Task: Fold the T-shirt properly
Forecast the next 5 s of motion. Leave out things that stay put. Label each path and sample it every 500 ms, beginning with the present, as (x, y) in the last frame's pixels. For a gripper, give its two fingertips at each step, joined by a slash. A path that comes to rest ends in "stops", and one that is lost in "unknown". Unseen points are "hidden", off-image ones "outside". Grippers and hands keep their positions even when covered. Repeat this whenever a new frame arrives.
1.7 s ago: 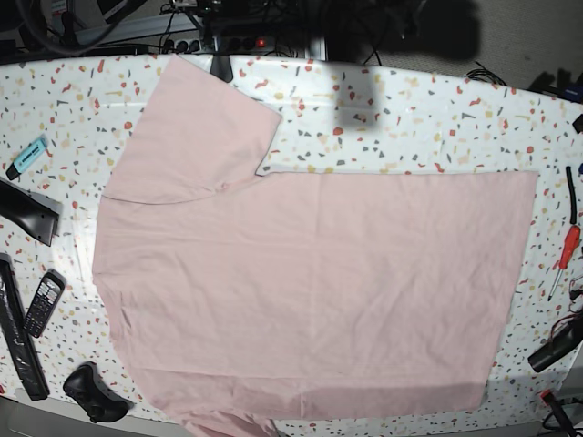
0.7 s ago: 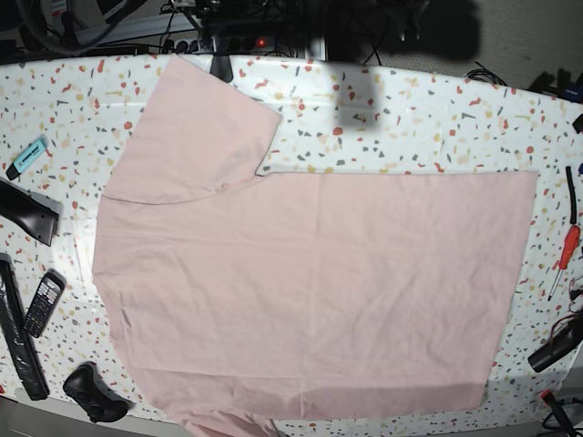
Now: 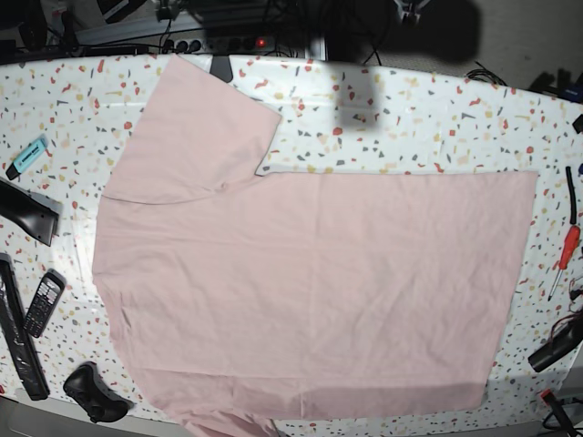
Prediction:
robot's left gripper: (391, 6)/(383, 5) (423, 6)/(413, 3) (482, 28)/(474, 20) (509, 119)/(501, 107) (519, 170)/(509, 154) (527, 186)/(518, 171) (519, 195)/(513, 180) (507, 182)/(506, 181) stops
robot's right gripper: outside outside outside (125, 61)/(125, 61) (113, 96)/(104, 106) (92, 138)/(83, 146) (92, 136)/(83, 145) (89, 144)/(80, 153) (116, 112)/(101, 134) (114, 134)/(103, 156) (154, 141)/(149, 163)

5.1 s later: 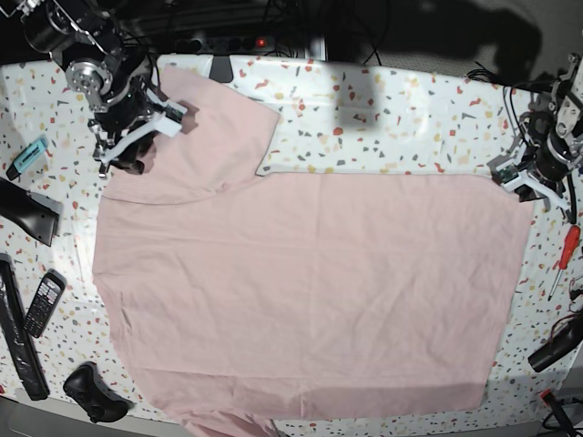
pink T-shirt: (290, 272) (290, 274) (291, 256) (295, 231) (307, 214) (302, 227) (305, 234) (309, 237) stops
robot's left gripper: (510, 183)/(510, 181) (510, 183)/(510, 181) (508, 163)/(508, 162) (512, 109)/(511, 107) (532, 96)/(531, 94) (542, 166)/(541, 165) (554, 212)/(552, 210) (551, 227)/(550, 226) (562, 250)/(560, 249) (547, 246)/(546, 245) (548, 244)/(546, 243)
robot's right gripper: (157, 141)/(153, 163) (158, 154)/(158, 155) (118, 150)/(118, 150) (113, 93)/(113, 94) (120, 57)/(120, 58) (110, 158)/(110, 159) (118, 230)/(117, 230) (124, 243)/(123, 243) (122, 234)/(121, 234) (144, 130)/(128, 146) (168, 99)/(154, 117)

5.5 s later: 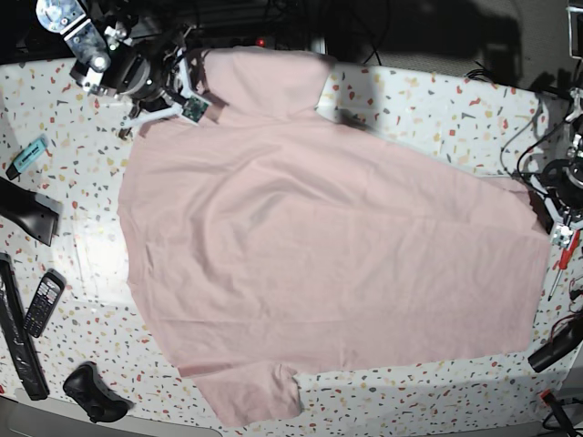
pink T-shirt: (310, 241) (308, 248) (313, 263) (318, 270) (319, 270) stops
robot's left gripper: (548, 244)/(546, 243) (548, 244)/(546, 243) (547, 244)/(546, 243) (537, 251)/(535, 251) (545, 242)/(543, 242) (573, 235)/(553, 227) (545, 266)/(522, 255) (493, 239)/(468, 228) stops
robot's right gripper: (188, 103)/(185, 109) (156, 156)/(156, 157) (148, 237)/(147, 238) (150, 273)/(150, 274) (151, 274)/(150, 274) (153, 281)/(136, 288) (144, 247)/(127, 253) (118, 186)/(102, 191) (132, 176)/(117, 178) (131, 184)/(131, 184) (136, 232)/(136, 233)

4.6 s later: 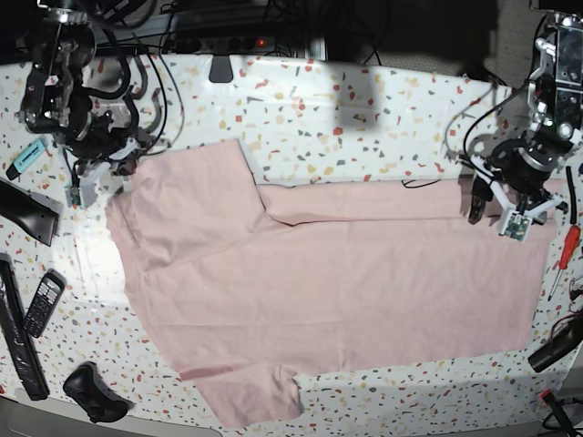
robot's left gripper: (493, 241)/(468, 230) (494, 240)/(468, 230) (491, 219)/(466, 208) stops
robot's right gripper: (130, 187)/(130, 187) (133, 250)/(132, 250) (160, 351)/(160, 351) (191, 290)/(172, 295) (215, 238)/(196, 247) (204, 237)/(186, 244) (216, 241)/(202, 246) (208, 230)/(194, 236) (204, 231)/(190, 237) (221, 232)/(206, 237) (202, 225)/(188, 231)

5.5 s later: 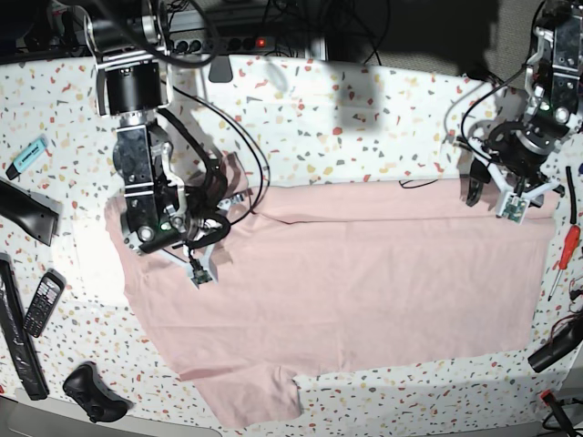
robot's right gripper: (195, 232)/(193, 233) (190, 248)/(188, 249) (197, 242)/(188, 245) (216, 220)/(199, 227) (214, 205)/(197, 213) (202, 215)/(183, 223) (202, 210)/(184, 218) (194, 212)/(181, 217) (187, 258)/(186, 259) (188, 339)/(187, 339) (179, 362)/(179, 362)

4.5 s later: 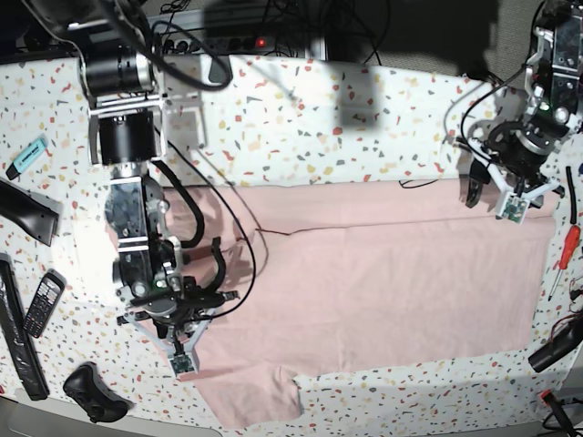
robot's left gripper: (490, 225)/(466, 214) (490, 223)/(465, 212) (490, 223)/(465, 212) (490, 223)/(465, 212) (490, 224)/(465, 213) (490, 223)/(465, 212) (490, 223)/(465, 212) (490, 223)/(465, 212) (490, 223)/(465, 212) (490, 223)/(465, 212) (478, 221)/(453, 211)
robot's right gripper: (188, 339)/(187, 339) (179, 362)/(179, 362) (179, 335)/(178, 335) (233, 286)/(232, 286) (279, 262)/(278, 263) (256, 306)/(255, 306) (214, 364)/(213, 364) (218, 375)/(218, 375) (234, 397)/(213, 397) (193, 366)/(174, 367) (189, 342)/(171, 343)

